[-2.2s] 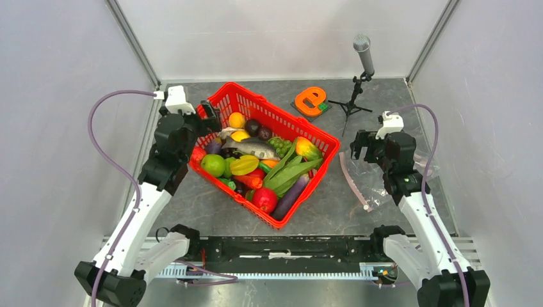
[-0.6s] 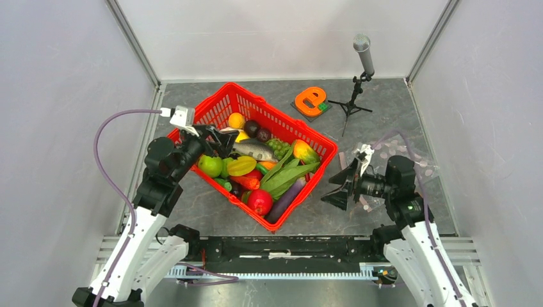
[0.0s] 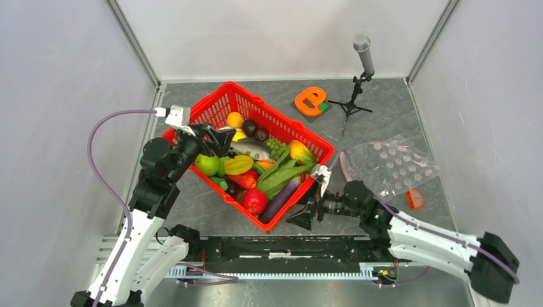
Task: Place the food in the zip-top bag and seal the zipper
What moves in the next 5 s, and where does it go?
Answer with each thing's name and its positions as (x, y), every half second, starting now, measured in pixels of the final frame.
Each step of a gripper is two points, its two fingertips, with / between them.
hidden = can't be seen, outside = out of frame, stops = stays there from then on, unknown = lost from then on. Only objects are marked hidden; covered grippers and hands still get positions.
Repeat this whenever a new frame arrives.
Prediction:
red plastic basket: (249, 155) (235, 145) (222, 135) stops
clear zip-top bag: (388, 170) (388, 170) (388, 170) (388, 170) (391, 169) (392, 168) (393, 167) (397, 164) (402, 161) (398, 159) (389, 159)
orange-green mango: (302, 153) (289, 141) (275, 128) stops
green leafy vegetable: (281, 175) (269, 162) (257, 150) stops
robot's left gripper: (212, 124)/(234, 128) (209, 123)/(232, 128) (210, 123)/(233, 127) (220, 123)/(241, 129) (220, 124)/(241, 130) (220, 124)/(240, 130) (219, 124)/(240, 130) (217, 123)/(238, 130) (216, 125)/(237, 131) (216, 125)/(237, 132) (236, 127)/(253, 137)
robot's right gripper: (286, 219)/(293, 202) (261, 191)/(276, 174) (297, 163)/(316, 153) (342, 177)/(356, 173) (350, 176)/(359, 173) (355, 175)/(364, 173) (351, 177)/(366, 173) (361, 175)/(371, 172) (372, 172)/(379, 172) (380, 168)/(380, 168) (356, 152)/(356, 152)

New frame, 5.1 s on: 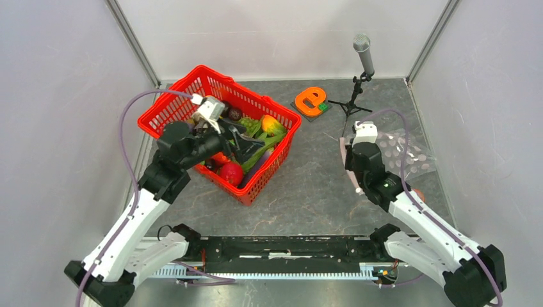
clear zip-top bag: (387, 159) (386, 159) (388, 159) (394, 157) (401, 155) (402, 154) (378, 141) (354, 133) (353, 136) stops
robot's left gripper: (248, 129)/(264, 142) (269, 138)/(285, 153) (263, 136)/(280, 152) (261, 136)/(279, 152) (260, 137)/(278, 152) (259, 137)/(277, 152) (271, 139)/(288, 154) (311, 145)/(326, 159) (324, 138)/(337, 145) (331, 141)/(331, 141) (334, 138)/(339, 141)
robot's right gripper: (351, 151)/(351, 151) (337, 165)/(358, 162) (345, 166)/(364, 162) (355, 166)/(369, 163) (370, 165)/(381, 164) (381, 164)/(381, 164) (365, 147)/(365, 147) (351, 146)/(351, 146) stops

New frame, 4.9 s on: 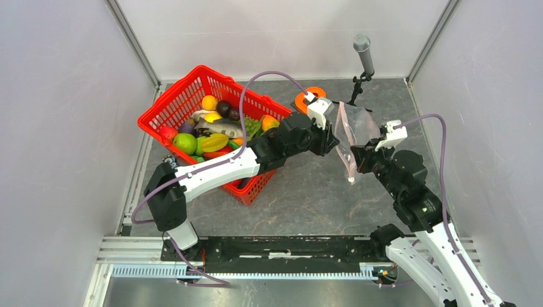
clear zip-top bag: (356, 137) (355, 140) (349, 144) (347, 142) (345, 139) (344, 138) (344, 138) (345, 138) (347, 144) (348, 150) (350, 154)
robot's left gripper: (334, 139)/(339, 141) (332, 142)/(339, 146) (335, 144)/(335, 144) (336, 141)/(336, 141) (338, 137)/(338, 137) (336, 136)/(336, 136) (333, 136)/(333, 136) (331, 134)/(331, 134) (351, 138)/(351, 138) (327, 156)/(327, 156) (317, 149)/(325, 151)
robot's right gripper: (352, 146)/(352, 146) (351, 148)/(351, 148) (345, 149)/(360, 145) (348, 134)/(364, 133) (345, 127)/(364, 127) (344, 132)/(359, 132) (355, 137)/(358, 137) (358, 142)/(358, 142) (369, 119)/(369, 119) (354, 153)/(354, 153) (346, 143)/(346, 143)

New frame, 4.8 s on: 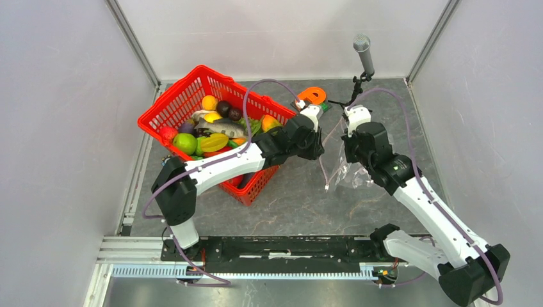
orange-green mango: (273, 126) hidden hidden (273, 126) (273, 126) (273, 126) (273, 126) (275, 122) (296, 130) (326, 144) (322, 138)
robot's left gripper: (319, 150)/(323, 151) (311, 135)/(330, 143) (263, 115)/(281, 118) (266, 123)/(281, 123) (259, 126)/(277, 124) (263, 127)/(279, 125) (264, 126)/(276, 123) (262, 116)/(267, 115) (290, 124)/(294, 127) (320, 137)/(324, 141) (315, 131)/(321, 134)
robot's right gripper: (348, 145)/(348, 145) (344, 144)/(344, 144) (341, 141)/(341, 141) (342, 143)/(342, 143) (342, 143)/(342, 143) (341, 143)/(341, 143) (341, 144)/(341, 144) (341, 144)/(341, 144) (341, 142)/(341, 142) stops

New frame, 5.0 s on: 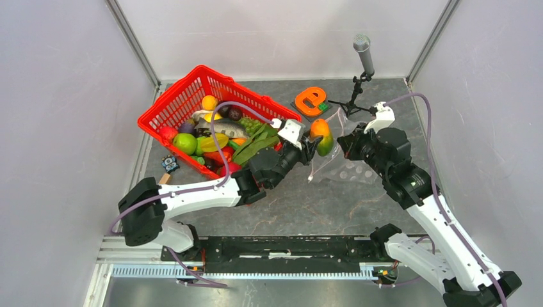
clear zip-top bag: (347, 149) (349, 149) (353, 148) (351, 145) (350, 143) (349, 140) stops
orange-green mango: (322, 137) (335, 159) (364, 166) (361, 164) stops
robot's left gripper: (314, 131)/(320, 135) (317, 134)/(337, 151) (328, 146)/(340, 170) (332, 155)/(342, 173) (332, 162)/(332, 162) (338, 158)/(338, 158) (343, 153)/(343, 153) (335, 145)/(348, 161) (262, 107)/(285, 119) (233, 121)/(254, 121) (252, 133)/(269, 139)
robot's right gripper: (340, 138)/(340, 138) (342, 138)/(342, 138) (342, 137)/(342, 137) (343, 132)/(343, 132) (343, 132)/(343, 132) (339, 134)/(350, 134) (340, 137)/(344, 137) stops

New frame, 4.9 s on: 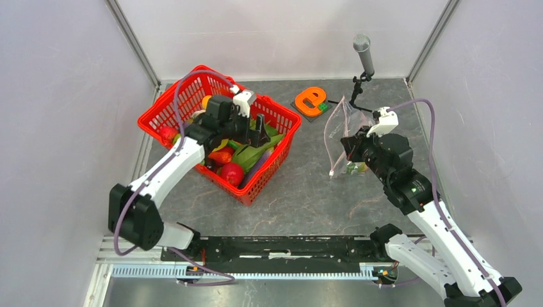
clear zip-top bag: (350, 138) (350, 138) (350, 138) (350, 138) (350, 138) (346, 139) (342, 140) (337, 141) (334, 146) (341, 154) (351, 136)
orange-green mango: (357, 165) (357, 165) (357, 165) (357, 165) (356, 165) (353, 166) (347, 168) (342, 168) (339, 175) (347, 189) (344, 164)
green leafy vegetable: (255, 147) (255, 148) (248, 142) (246, 123) (256, 109) (291, 119) (315, 123) (328, 122) (331, 133) (329, 147) (343, 135)
robot's left gripper: (250, 133)/(268, 139) (259, 142)/(265, 144) (254, 130)/(254, 130) (245, 108)/(245, 108) (254, 99)/(254, 99) (292, 114)/(292, 114) (319, 116)/(319, 116) (327, 115)/(327, 115) (331, 120)/(332, 124) (320, 114)/(325, 136) (291, 109)/(305, 130)
robot's right gripper: (344, 138)/(344, 138) (344, 138)/(344, 138) (344, 138)/(344, 138) (344, 138)/(344, 138) (343, 138)/(343, 138) (339, 139)/(339, 139) (333, 139)/(333, 139) (335, 140)/(335, 140) (341, 136)/(341, 136) (340, 137)/(340, 137) (376, 110)/(376, 110)

